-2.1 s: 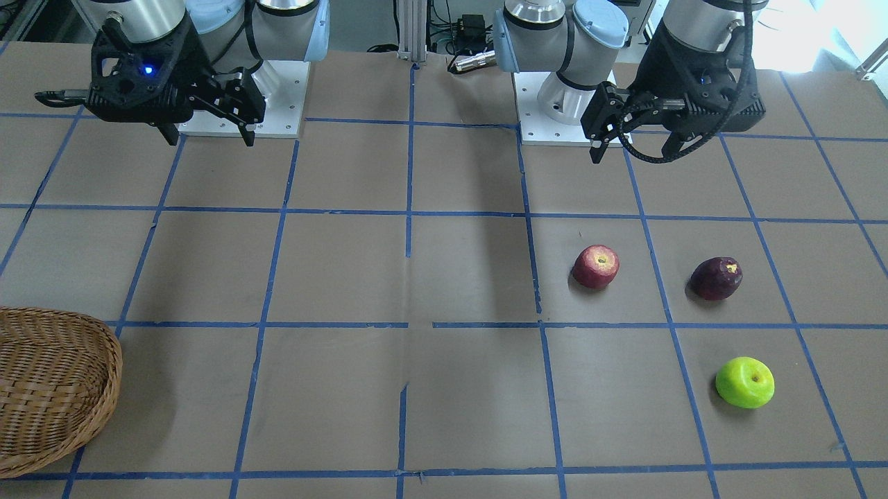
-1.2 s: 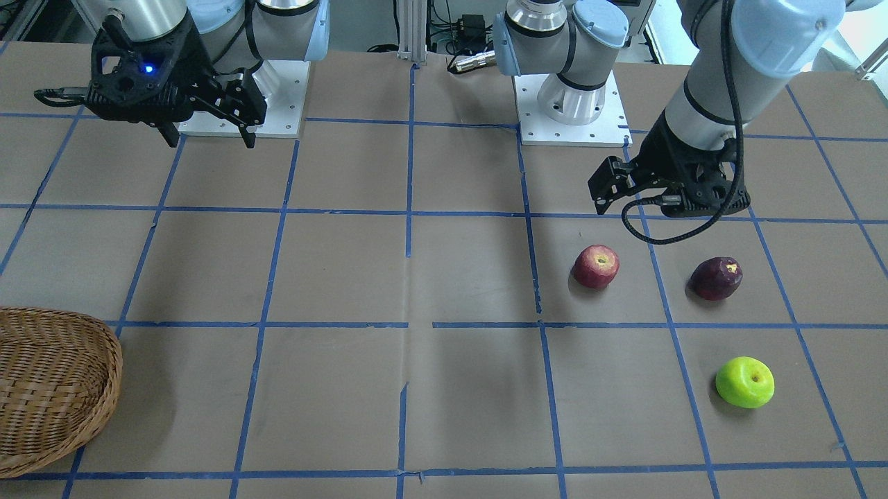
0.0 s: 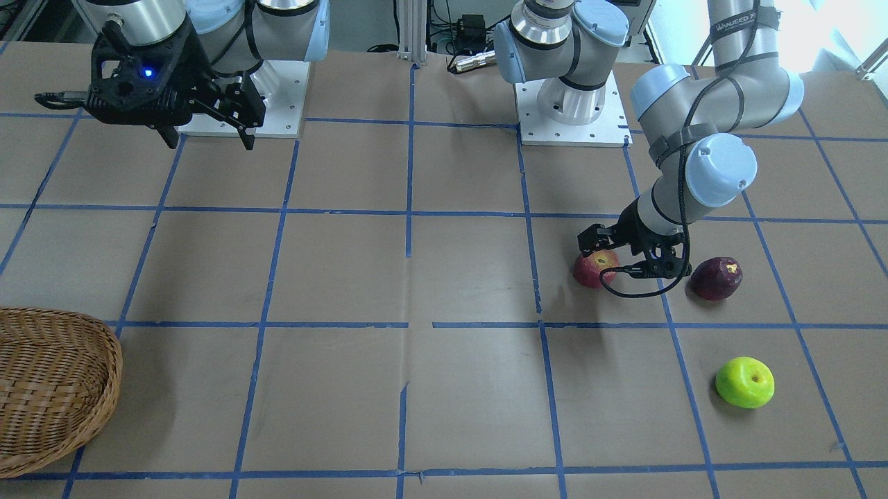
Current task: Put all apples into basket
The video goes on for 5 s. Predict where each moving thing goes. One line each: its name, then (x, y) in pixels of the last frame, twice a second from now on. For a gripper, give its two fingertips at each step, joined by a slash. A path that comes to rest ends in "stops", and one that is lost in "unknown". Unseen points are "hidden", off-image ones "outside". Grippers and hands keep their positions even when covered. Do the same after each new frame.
red apple: (595, 266) (580, 273) (564, 280) (514, 296) (430, 323) (412, 337) (408, 344) stops
robot's left gripper: (629, 250)/(585, 252) (617, 260)/(574, 262) (609, 267)/(573, 269) (507, 282)/(470, 289) (442, 307)/(403, 315) (429, 334)/(379, 342) (520, 340)/(467, 346) (672, 281)/(616, 284) (737, 260)/(690, 262) (737, 262)/(693, 261) (732, 276)/(691, 274)
robot's right gripper: (249, 147)/(180, 145) (250, 147)/(181, 145) (248, 147)/(179, 145) (243, 148)/(173, 145) (241, 151)/(171, 148) (246, 166)/(178, 163) (254, 230)/(187, 227) (298, 284)/(237, 282) (370, 302)/(314, 297) (410, 314)/(356, 310) (429, 338)/(377, 333)

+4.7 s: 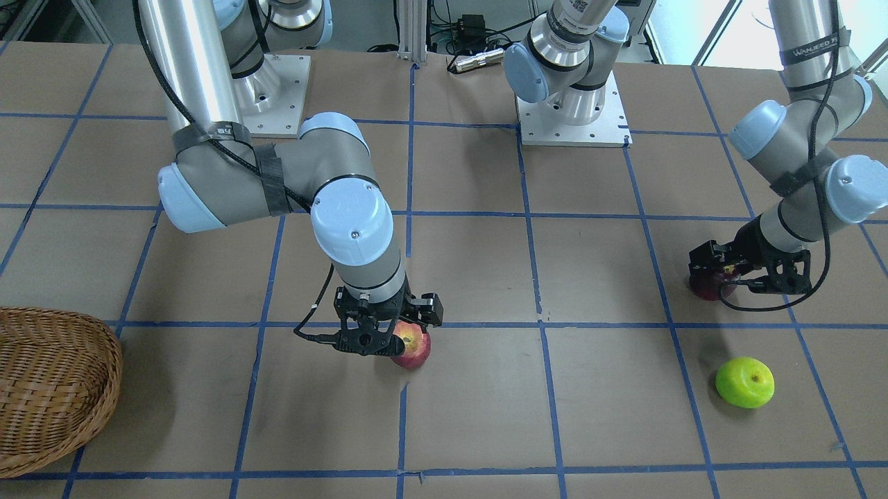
red apple: (409, 345) (409, 348) (356, 349) (270, 349) (184, 349) hidden hidden hidden hidden hidden hidden
dark purple apple: (716, 279) (714, 276) (662, 279) (580, 287) (498, 295) (457, 315) (446, 344) (454, 356) (467, 358) stops
robot's left gripper: (734, 271)/(691, 269) (732, 276)/(692, 274) (697, 275)/(658, 269) (610, 284)/(572, 280) (513, 284)/(473, 283) (455, 308)/(414, 310) (446, 323)/(402, 328) (504, 317)/(447, 323) (709, 317)/(653, 315) (827, 357)/(767, 346) (809, 388)/(754, 376)
robot's right gripper: (422, 326)/(369, 321) (428, 341)/(377, 335) (429, 344)/(380, 338) (413, 350)/(373, 344) (275, 352)/(229, 343) (61, 337)/(8, 334) outside outside outside outside (181, 351)/(113, 375)

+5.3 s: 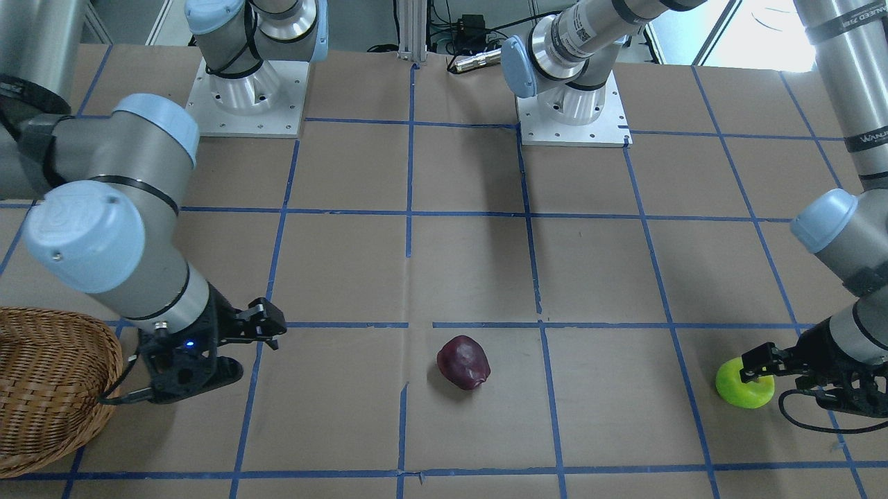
dark purple apple: (463, 363) (462, 365) (461, 367) (456, 370) (450, 373) (444, 376) (322, 382) (160, 388) (35, 393) (20, 394) (5, 396)
green apple: (745, 383) (745, 383) (745, 383) (747, 384) (749, 385) (751, 386) (663, 366) (543, 339) (450, 320) (433, 323) (417, 326)
robot's left gripper: (795, 386)/(743, 378) (771, 381)/(724, 378) (780, 381)/(732, 378) (781, 378)/(733, 374) (779, 372)/(731, 368) (770, 382)/(725, 377) (750, 366)/(708, 359) (593, 325)/(551, 323) (458, 312)/(413, 315) (437, 320)/(387, 325) (469, 322)/(411, 323)
robot's right gripper: (274, 345)/(210, 366) (394, 350)/(338, 374) (452, 343)/(401, 367) (480, 350)/(431, 372) (479, 358)/(433, 378) (472, 362)/(430, 380) (391, 377)/(339, 389) (186, 400)/(131, 394) (58, 395)/(1, 381) (11, 403)/outside (5, 407)/outside

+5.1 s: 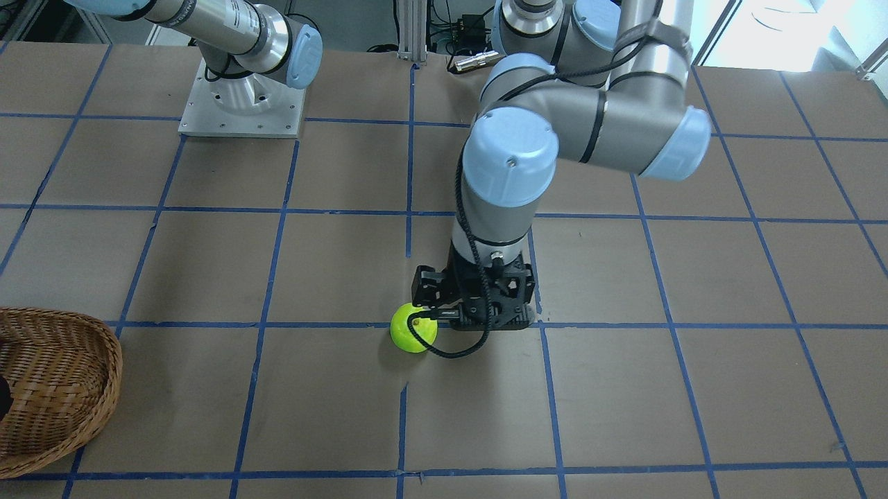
robot's left gripper: (494, 312)/(433, 313) (594, 234)/(526, 237) (645, 167)/(577, 168) (653, 159)/(586, 160) (668, 166)/(600, 166) (678, 164)/(610, 163) stops
robot's right gripper: (4, 406)/outside (13, 405)/outside (14, 406)/outside (21, 363)/outside (199, 337)/(130, 331) (345, 352)/(285, 343) (427, 351)/(372, 342) (443, 334)/(391, 325) (439, 327)/(389, 319) (436, 324)/(388, 316) (434, 332)/(391, 325)

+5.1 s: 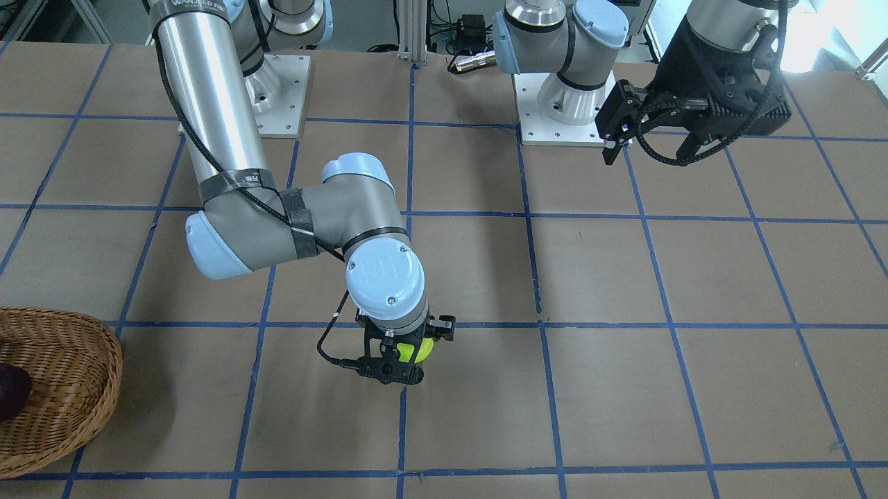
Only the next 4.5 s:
green apple: (411, 341) (287, 352) (164, 364) (40, 375) (42, 379) (50, 380) (58, 380) stops
robot's right gripper: (432, 334)/(388, 327) (348, 361)/(299, 349) (166, 377)/(111, 368) (71, 370)/(15, 366) (74, 373)/(21, 370) (82, 372)/(21, 368) (69, 340)/(2, 336) (138, 235)/(63, 229) (243, 171)/(174, 163) (238, 168)/(172, 160)

